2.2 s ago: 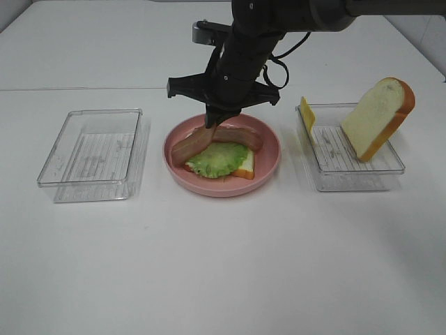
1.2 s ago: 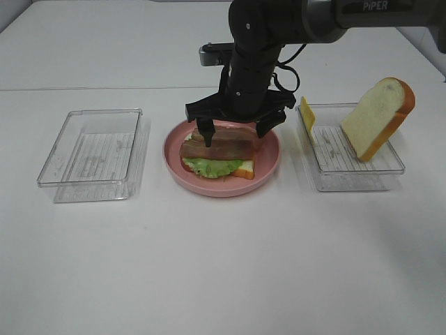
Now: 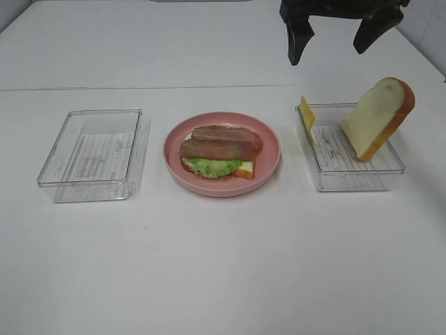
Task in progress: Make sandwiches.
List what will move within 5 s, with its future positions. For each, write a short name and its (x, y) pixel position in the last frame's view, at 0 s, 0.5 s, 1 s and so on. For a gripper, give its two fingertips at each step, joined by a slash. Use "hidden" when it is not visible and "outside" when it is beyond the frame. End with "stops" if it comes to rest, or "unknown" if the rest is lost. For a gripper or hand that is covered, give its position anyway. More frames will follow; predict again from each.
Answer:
yellow cheese slice: (307, 121) (307, 121) (307, 121) (307, 121) (309, 122) (311, 119) (319, 98) (309, 72) (242, 75) (185, 96) (181, 122)
black robot gripper: (293, 65)/(360, 53) (282, 103)/(342, 91) (277, 119)/(333, 109) (283, 121)/(335, 114) (293, 126)/(323, 121) (307, 120)/(317, 117) (321, 98)/(326, 95) (309, 71)/(313, 68) (241, 76)/(246, 72) (183, 97)/(188, 95) (181, 123)/(187, 120)

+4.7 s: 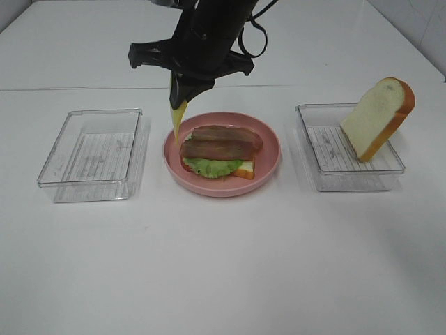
yellow cheese slice: (178, 108) (184, 135) (195, 140) (208, 144) (217, 147) stops
black robot gripper: (174, 109)/(180, 106) (187, 135)/(193, 132) (197, 141)/(213, 133) (206, 145)/(233, 132) (216, 140)/(253, 122) (227, 111)/(274, 88) outside outside outside (391, 78)/(441, 91) (383, 87)/(429, 101)

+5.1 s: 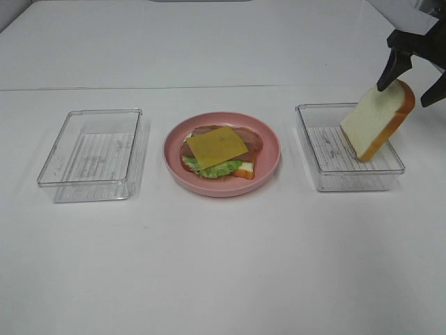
white bread slice: (378, 119) (378, 119) (378, 120) (378, 117) (380, 69) (329, 39) (262, 52) (233, 88) (213, 122) (217, 130) (221, 138)
black robot gripper: (379, 91)/(423, 107) (374, 99)/(413, 113) (370, 107)/(404, 117) (375, 110)/(397, 113) (379, 62)/(397, 63) (327, 22)/(347, 23) (261, 43)/(282, 46) (231, 81)/(252, 84) (210, 116)/(232, 119) (210, 124)/(239, 129) (209, 132)/(246, 138)

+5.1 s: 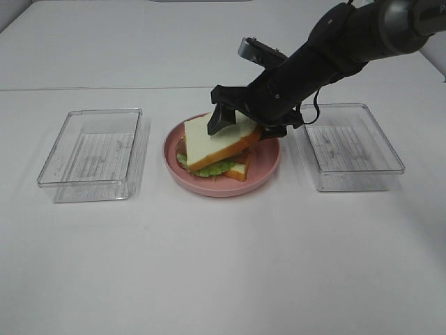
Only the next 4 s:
black robot gripper: (209, 135)/(247, 140) (235, 126)/(277, 124) (280, 113)/(329, 104) (372, 103)/(424, 93) outside outside outside outside outside

